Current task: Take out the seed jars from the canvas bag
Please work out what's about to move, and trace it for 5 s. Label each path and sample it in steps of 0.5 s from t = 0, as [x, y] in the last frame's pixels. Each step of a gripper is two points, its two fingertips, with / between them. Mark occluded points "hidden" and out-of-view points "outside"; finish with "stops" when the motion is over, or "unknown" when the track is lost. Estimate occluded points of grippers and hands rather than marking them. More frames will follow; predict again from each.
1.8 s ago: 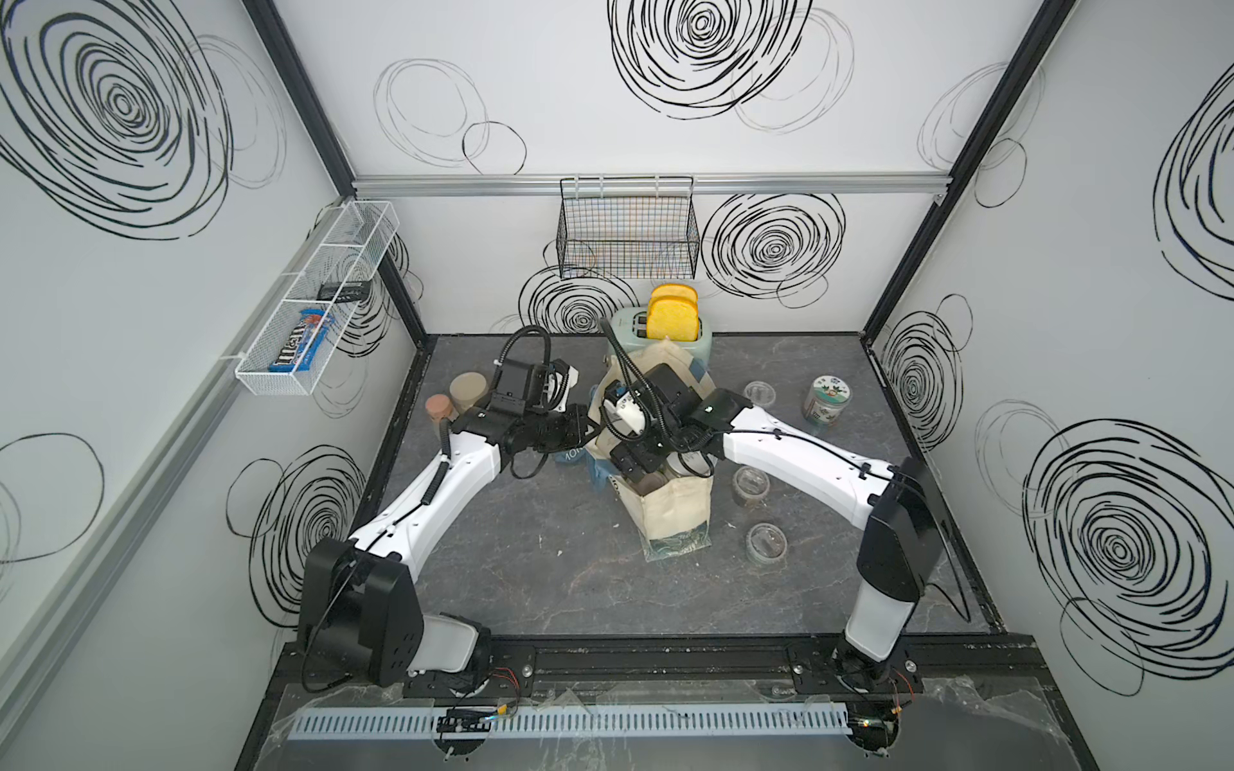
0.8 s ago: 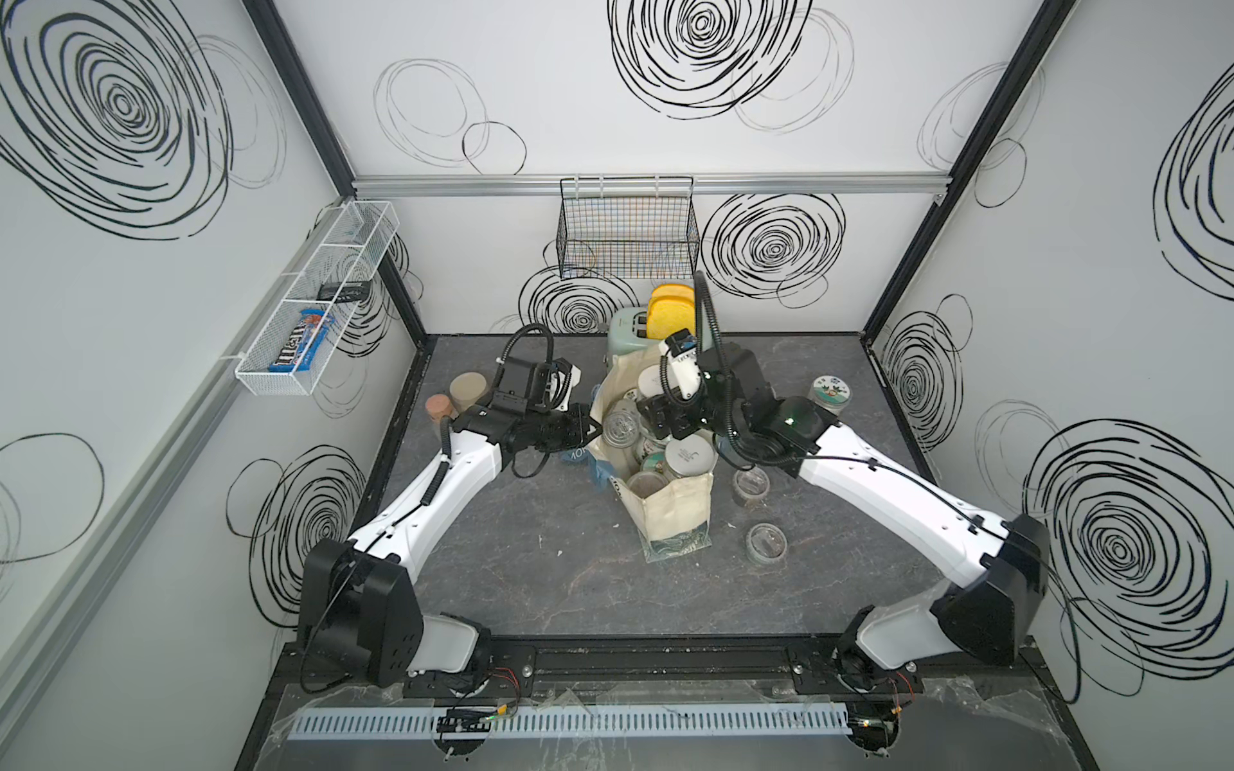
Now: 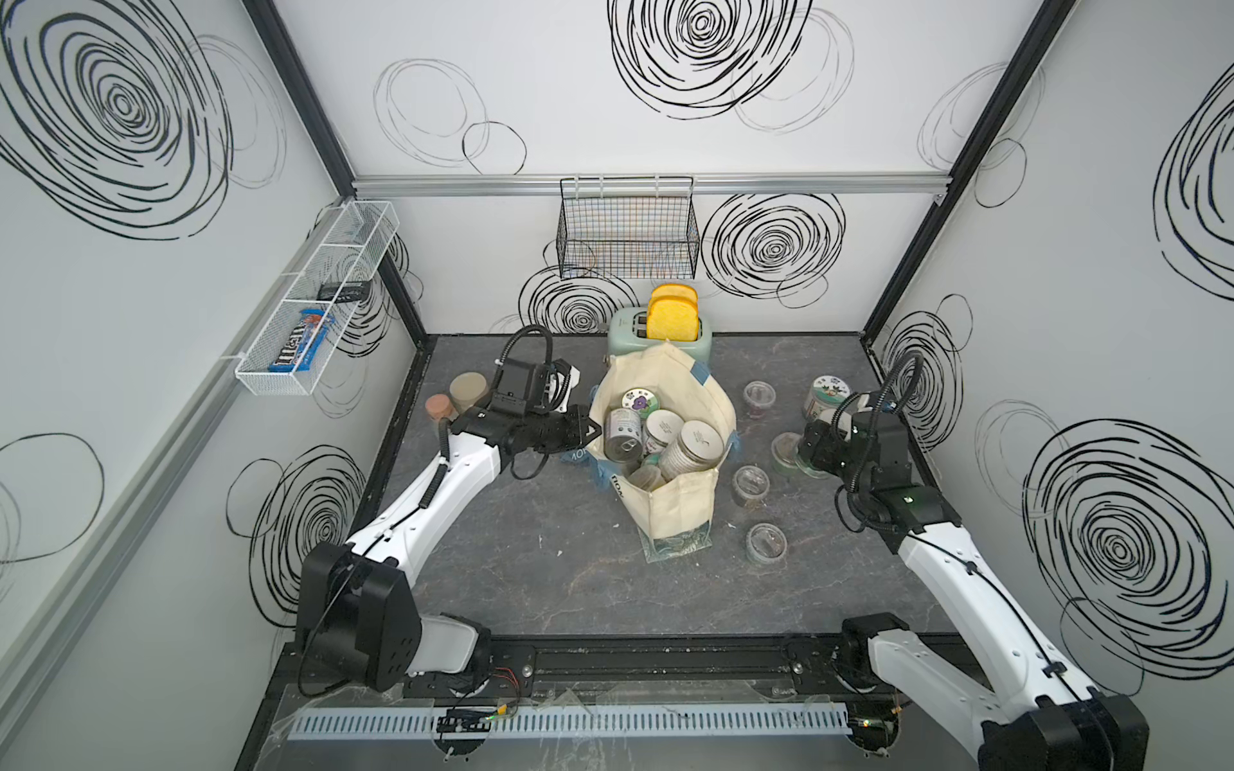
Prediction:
large clear jar with pale grey lid: [692, 449] [687, 457] [684, 461] [683, 462] [683, 460] [683, 459] [673, 441] [669, 429] [670, 427] [668, 426] [637, 429]
medium jar with white lid: [659, 432] [650, 444] [645, 451] [644, 453] [644, 452] [644, 451] hidden hidden hidden hidden hidden
jar with purple flower lid: [640, 405] [622, 419] [612, 427] [608, 432] [608, 431] [609, 430] hidden hidden hidden hidden hidden
dark seed jar with white label: [623, 434] [615, 452] [609, 464] [606, 471] stops
small clear jar of golden seeds: [648, 478] [646, 496] [646, 505] [646, 507] [648, 506] [650, 505] [654, 496] stops
robot's left gripper: [600, 431]/[601, 431] [597, 450]/[598, 450] [580, 482]/[601, 480] [556, 431]/[603, 434] [577, 423]/[625, 430] [591, 425]/[635, 436] [607, 434]/[649, 450] [629, 430]/[669, 448] [651, 416]/[691, 435] [659, 417]/[697, 435] [624, 380]/[666, 391]
robot's right gripper: [810, 427]/[853, 446] [830, 457]/[868, 485] [822, 463]/[865, 495] [819, 403]/[866, 424] [709, 441]/[741, 441] [714, 443]/[717, 443] [690, 410]/[693, 409] [696, 414]/[715, 410] [700, 418]/[718, 416] [706, 413]/[723, 411] [711, 409]/[728, 407]

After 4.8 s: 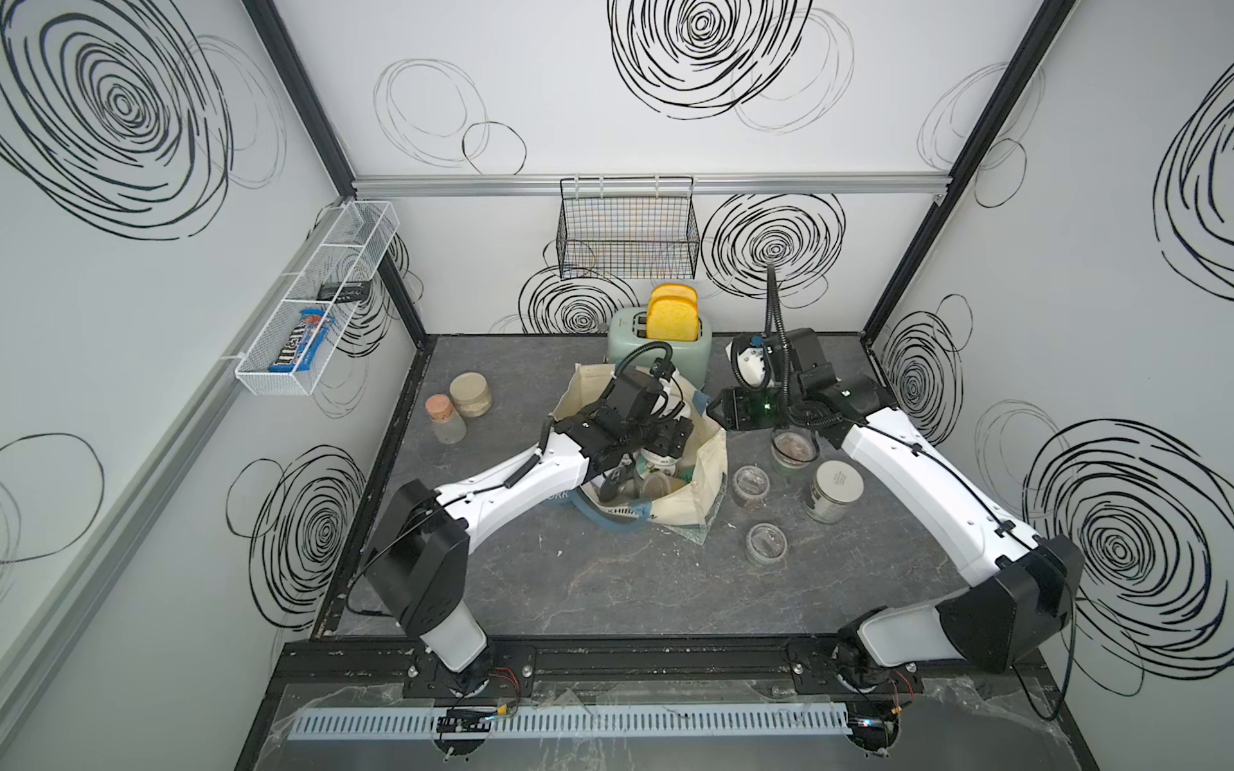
large clear jar with pale grey lid: [665, 424] [596, 436] [526, 448] [457, 461] stops
robot's left gripper: [650, 410]/[690, 426] [505, 372]/[549, 362] [436, 449]/[474, 423] [431, 462]/[466, 435] [430, 461]/[467, 431] [447, 396]/[490, 367] [544, 465]/[591, 458] [552, 510]/[597, 506] [555, 511]/[599, 507] [556, 509]/[602, 505] [552, 499]/[596, 493]
robot's right gripper: [707, 411]/[725, 410] [714, 411]/[732, 409] [721, 415]/[739, 412] [720, 418]/[738, 415] [719, 420]/[736, 417] [664, 402]/[681, 395] [636, 448]/[655, 437] [609, 436]/[637, 422] [609, 444]/[647, 425] [620, 446]/[660, 431] [608, 454]/[646, 440]

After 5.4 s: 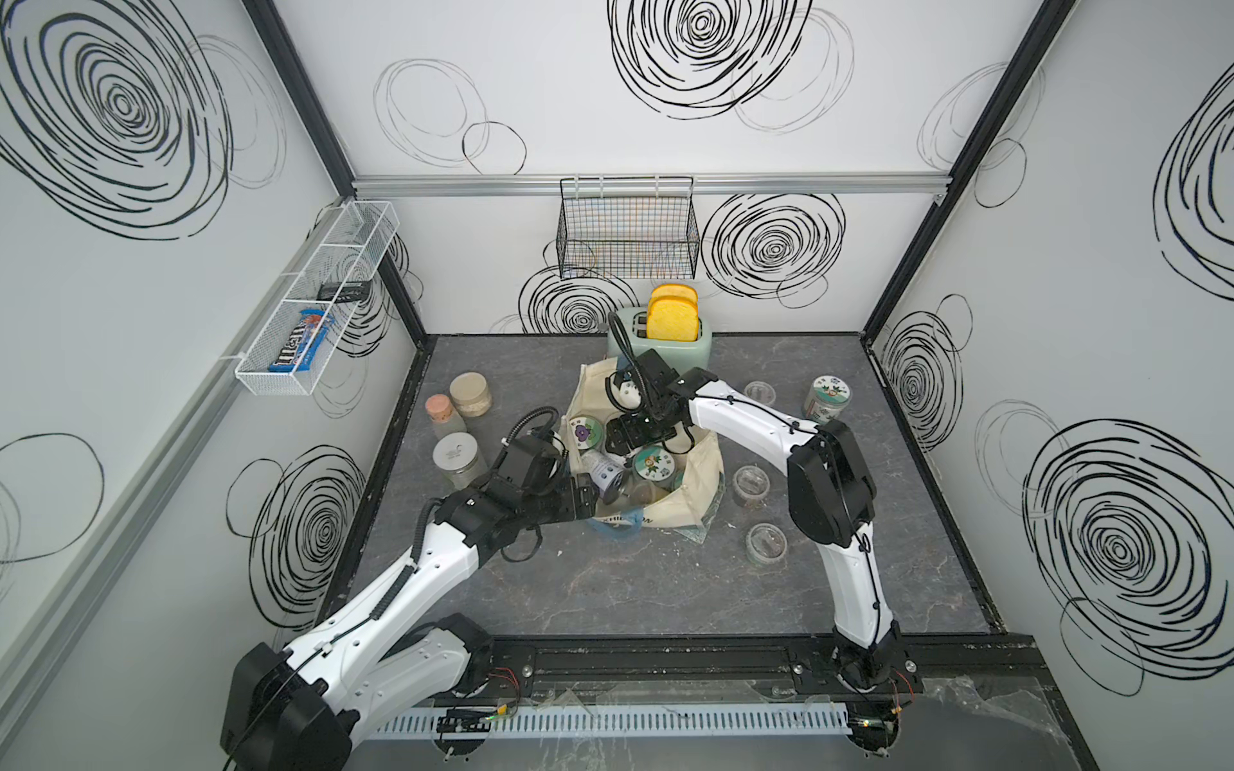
medium jar with white lid: [623, 439] [659, 357] [744, 349] [743, 396] [740, 416] [740, 420] [740, 420] [740, 420] [740, 420] [740, 420] hidden
jar with purple flower lid: [584, 436] [580, 439] [580, 439] [580, 439] [580, 439] [580, 439] [579, 439] [577, 439] [579, 439] [582, 435] [622, 416]
small clear jar of purplish seeds: [760, 399] [760, 399] [760, 399] hidden hidden hidden hidden [760, 374] stops
robot's left gripper: [553, 497]/[596, 490] [547, 490]/[590, 483] [546, 489]/[589, 482] [544, 487]/[587, 481] [540, 487]/[582, 479] [537, 481]/[578, 471] [551, 493]/[571, 487] [552, 493]/[565, 489] [557, 481]/[565, 479] [559, 478]/[566, 476] [549, 475]/[557, 473]
robot's right gripper: [607, 448]/[640, 437] [654, 364]/[684, 354] [750, 357]/[784, 364] [726, 393]/[761, 398] [717, 413]/[753, 415] [731, 376]/[776, 376] [621, 369]/[652, 352] [582, 466]/[614, 445] [566, 461]/[601, 438] [561, 456]/[590, 435] [577, 425]/[609, 402]

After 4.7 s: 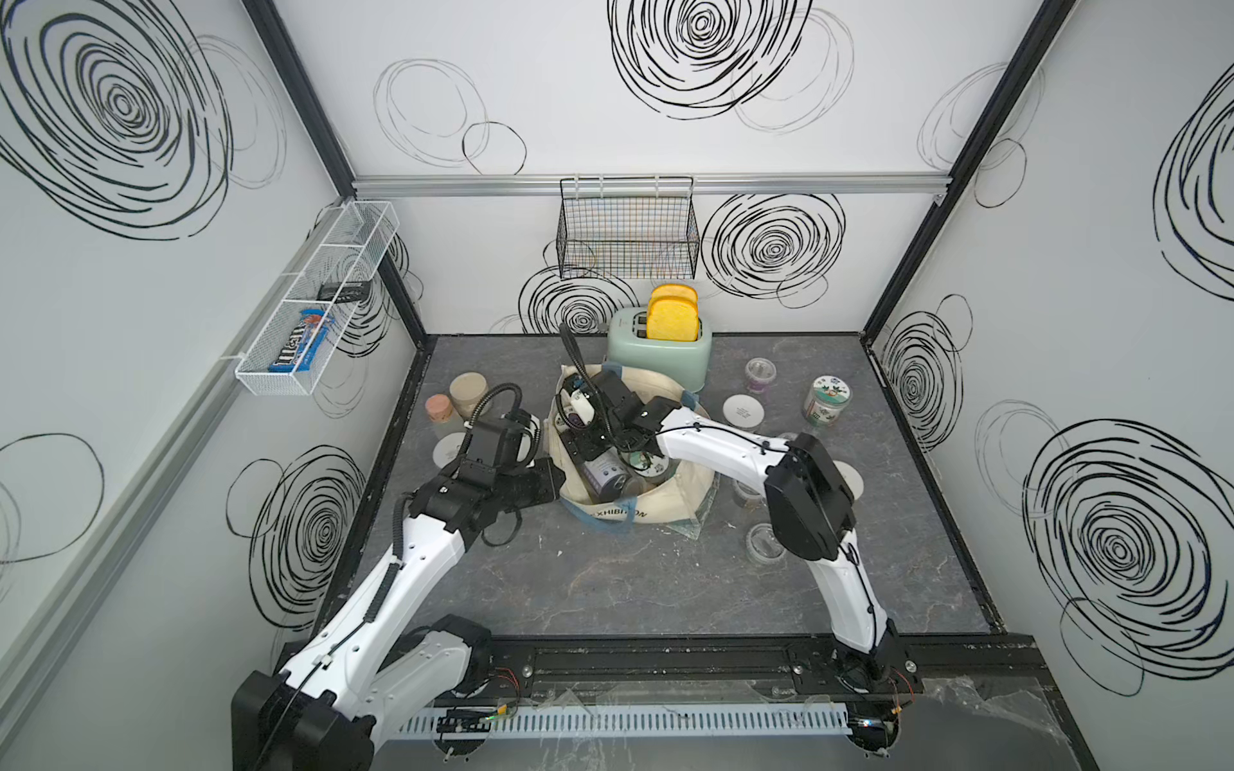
cream canvas bag with blue handles: [634, 447] [631, 446] [631, 445] [632, 444] [632, 443] [632, 443] [630, 444] [630, 446] [617, 451] [606, 449] [604, 448]
jar with purple flower lid: [582, 432] [648, 406] hidden hidden hidden [816, 534] stops
jar with green floral lid: [652, 463] [648, 461] [648, 461] [648, 461] [648, 461] [648, 461] [648, 461] [648, 461] [636, 461] [620, 454] [616, 451]
robot's left gripper: [555, 477]/[563, 476] [548, 474]/[556, 472] [550, 475]/[557, 473] [551, 473]/[559, 472] [551, 473]/[559, 472] [544, 476]/[569, 471] [516, 412]/[567, 407] [555, 387]/[591, 390] [542, 411]/[545, 411] [539, 434]/[541, 434] [558, 449]/[560, 449]
robot's right gripper: [560, 447]/[591, 426] [612, 421]/[646, 398] [782, 444]/[827, 454] [817, 485]/[855, 515] [812, 496]/[850, 526] [805, 521]/[843, 552] [799, 518]/[843, 553] [744, 463]/[790, 481] [698, 477]/[713, 482] [660, 402]/[676, 405] [597, 388]/[625, 374]

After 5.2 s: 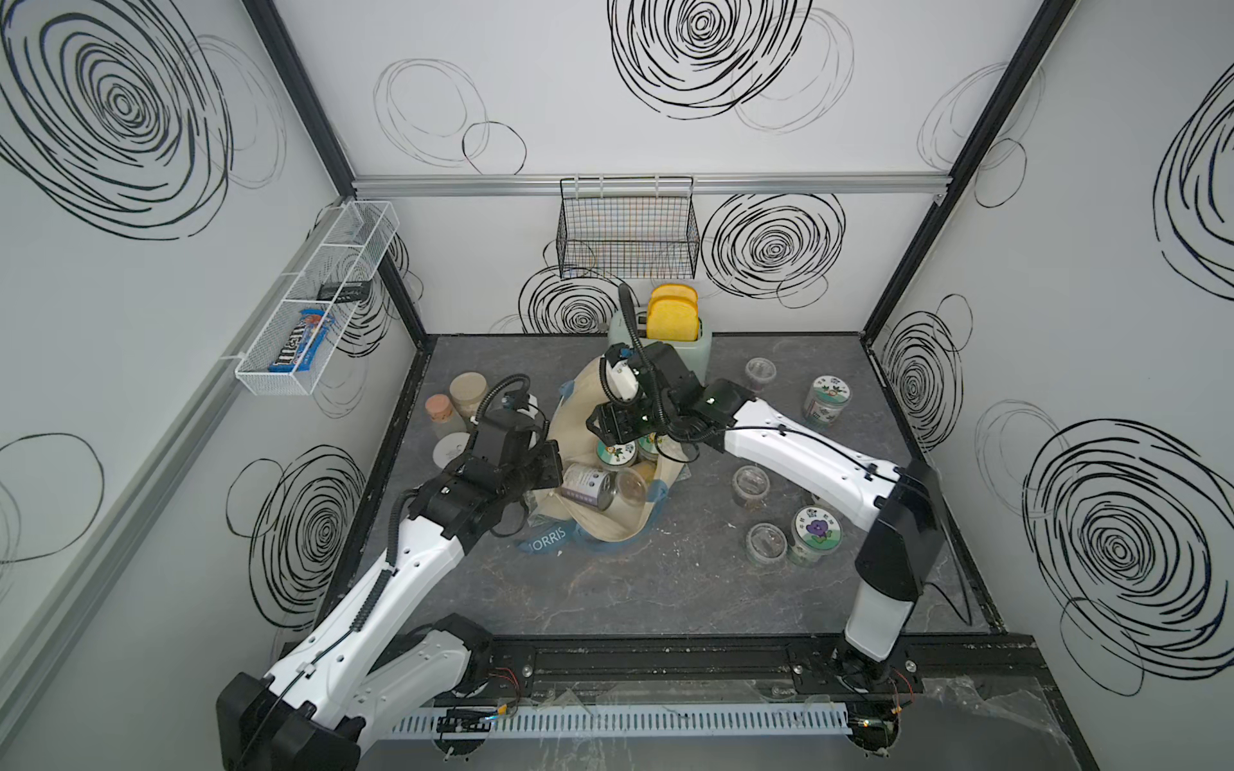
cream canvas bag with blue handles: [604, 449] [605, 449] [605, 449] [604, 449] [604, 449] [598, 441] [583, 437] [577, 436] [580, 436] stops
jar with green floral lid: [617, 453] [617, 453] [617, 453] [605, 444] [594, 436] [644, 414] [681, 474] [696, 504] stops
dark seed jar with white label: [586, 486] [588, 486] [588, 486] [586, 483] [584, 480] [577, 466] [561, 465] [555, 465] [560, 466] stops
small clear jar of golden seeds: [629, 486] [629, 486] [629, 486] [626, 482] [623, 478] [613, 457] [598, 450] [592, 447] [597, 447] stops
small jar with green and orange lid: [648, 445] [650, 449] [650, 449] [651, 445] [652, 441] hidden [625, 436] [624, 436] [626, 436] hidden hidden
robot's left gripper: [553, 452]/[556, 452] [555, 449]/[558, 449] [554, 447]/[557, 447] [553, 446]/[555, 446] [536, 434]/[538, 434] [508, 420]/[510, 419] [495, 418]/[498, 417] [504, 419]/[507, 418] [523, 422]/[527, 421] [532, 432]/[536, 431] [531, 435]/[535, 435]
robot's right gripper: [587, 425]/[615, 414] [593, 448]/[634, 431] [589, 456]/[630, 435] [587, 461]/[626, 439] [576, 435]/[611, 418] [630, 416]/[671, 398] [676, 505]/[714, 488] [676, 518]/[715, 504] [665, 474]/[711, 459] [622, 428]/[663, 411] [566, 435]/[598, 418]

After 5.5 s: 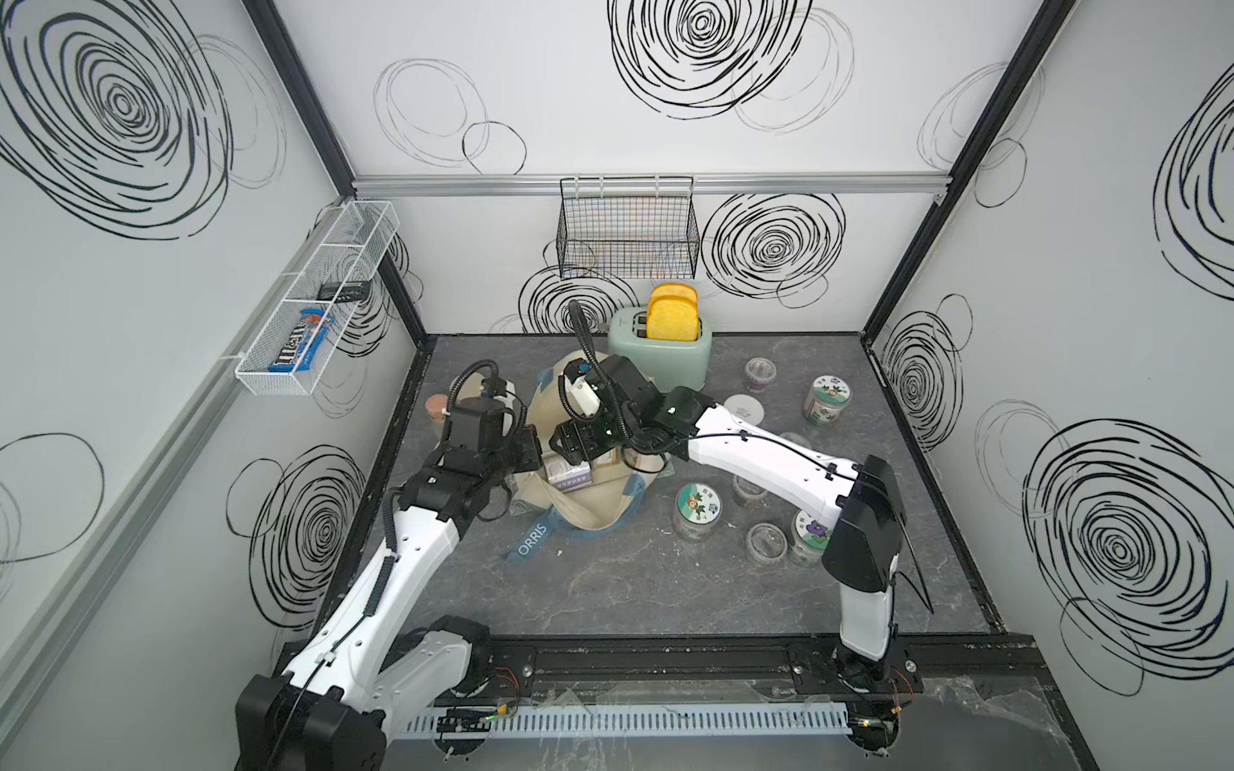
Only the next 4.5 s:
cream canvas bag with blue handles: [588, 441] [592, 439] [596, 447] [602, 447] [611, 440] [618, 436] [623, 440] stops
dark seed jar with white label: [567, 470] [571, 470] [580, 472] [586, 470] [593, 465] [600, 462] stops
small clear jar of golden seeds: [604, 451] [605, 451] [611, 453] [619, 449] [627, 445] [634, 445] hidden hidden hidden hidden
robot's left gripper: [532, 436]/[536, 435] [536, 434]/[540, 434] [552, 447]/[555, 447] [560, 450]/[564, 450] [561, 447]/[565, 447] [563, 447]/[568, 447] [578, 458]/[583, 458] [589, 475]/[594, 476] stops
robot's right gripper: [552, 444]/[584, 428] [572, 428]/[603, 415] [595, 456]/[626, 440] [621, 442]/[659, 430] [638, 417]/[683, 409] [643, 421]/[686, 414] [582, 449]/[624, 431] [615, 444]/[654, 433] [631, 459]/[658, 452] [620, 457]/[656, 449]

